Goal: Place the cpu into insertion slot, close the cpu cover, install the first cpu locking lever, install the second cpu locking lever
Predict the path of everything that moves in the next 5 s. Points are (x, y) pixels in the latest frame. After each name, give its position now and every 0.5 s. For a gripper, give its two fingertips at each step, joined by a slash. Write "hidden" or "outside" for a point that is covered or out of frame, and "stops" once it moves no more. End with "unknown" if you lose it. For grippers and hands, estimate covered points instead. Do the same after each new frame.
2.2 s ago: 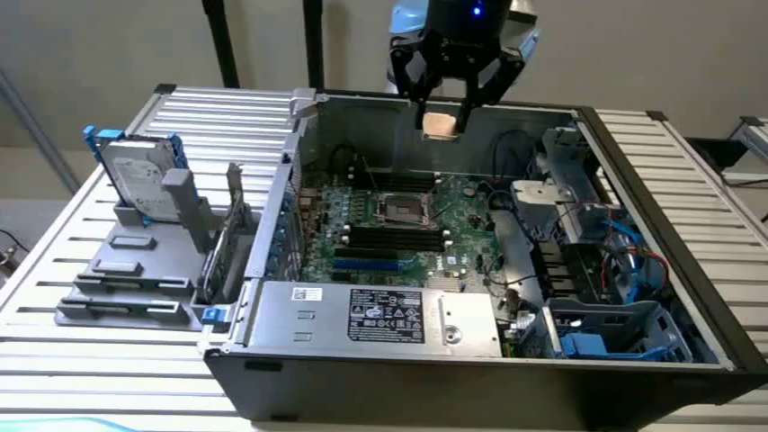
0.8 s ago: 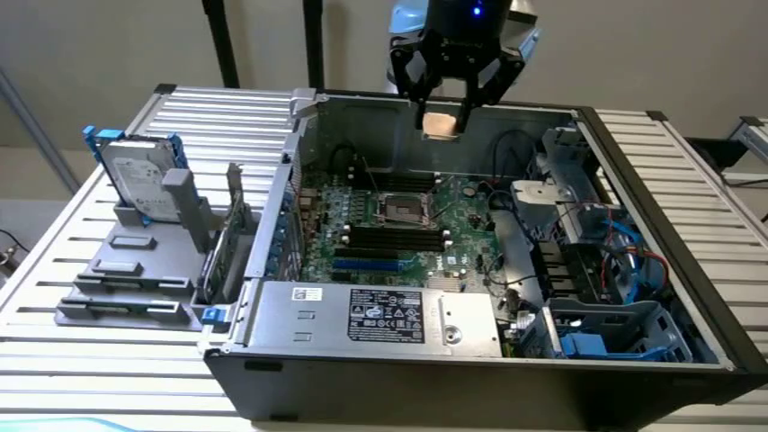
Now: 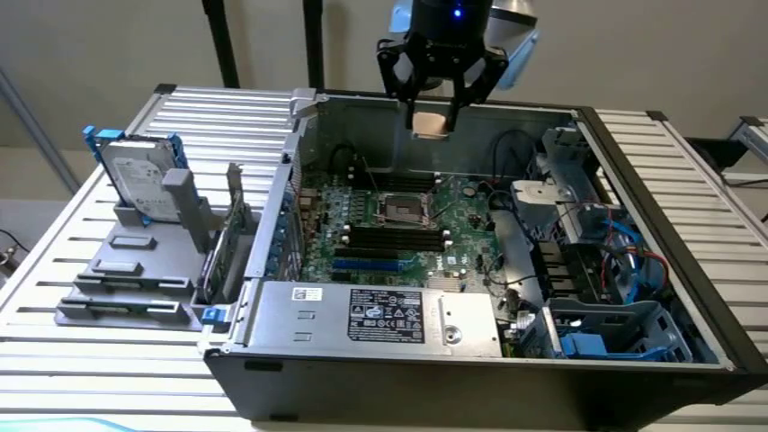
square silver cpu: (430, 125) (423, 122) (419, 119) (418, 123) (418, 128) (418, 131) (418, 134) (417, 137) (416, 140) stops
gripper: (446, 126)/(411, 124) (437, 122)/(403, 120) (434, 120)/(401, 118) (434, 126)/(401, 122) (434, 130)/(402, 125) (434, 134)/(402, 128) (434, 138)/(403, 130) (434, 142)/(404, 133) (433, 146)/(405, 135) (433, 149)/(406, 137) (432, 152)/(407, 139)

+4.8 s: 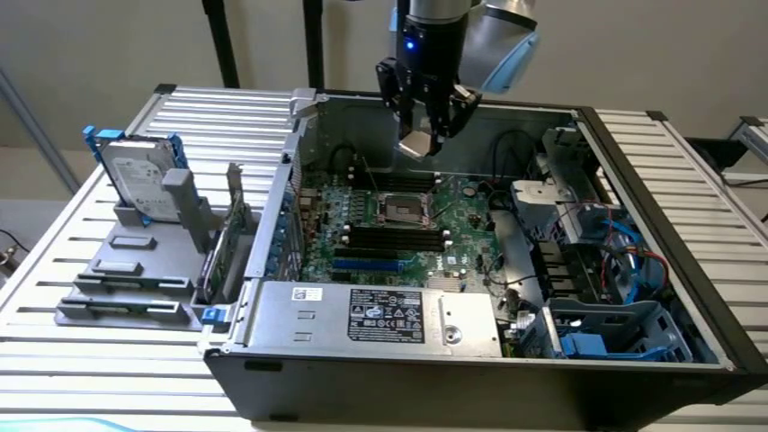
square silver cpu: (416, 145) (416, 147) (415, 149) (415, 151) (414, 153) (412, 154) (409, 156) (408, 158) stops
gripper: (432, 151)/(407, 138) (432, 154)/(408, 140) (431, 157)/(409, 142) (430, 160)/(410, 144) (428, 162)/(411, 145) (426, 165)/(411, 147) (422, 166)/(409, 148) (419, 167)/(408, 149) (417, 169)/(409, 150) stops

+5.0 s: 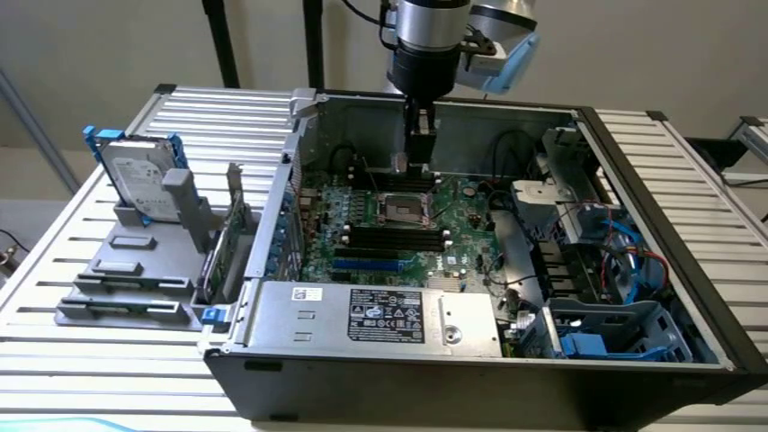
square silver cpu: (409, 163) (411, 168) (411, 173) (411, 177) (411, 182) (410, 186) (409, 191) (408, 196) (407, 200) stops
gripper: (414, 174)/(411, 155) (413, 179)/(412, 160) (415, 184)/(415, 165) (415, 189)/(414, 170) (415, 194)/(413, 174) (414, 198)/(412, 179) (414, 203)/(411, 184) (411, 208)/(409, 188) (409, 213)/(407, 193) (408, 216)/(406, 196) (406, 218)/(404, 199)

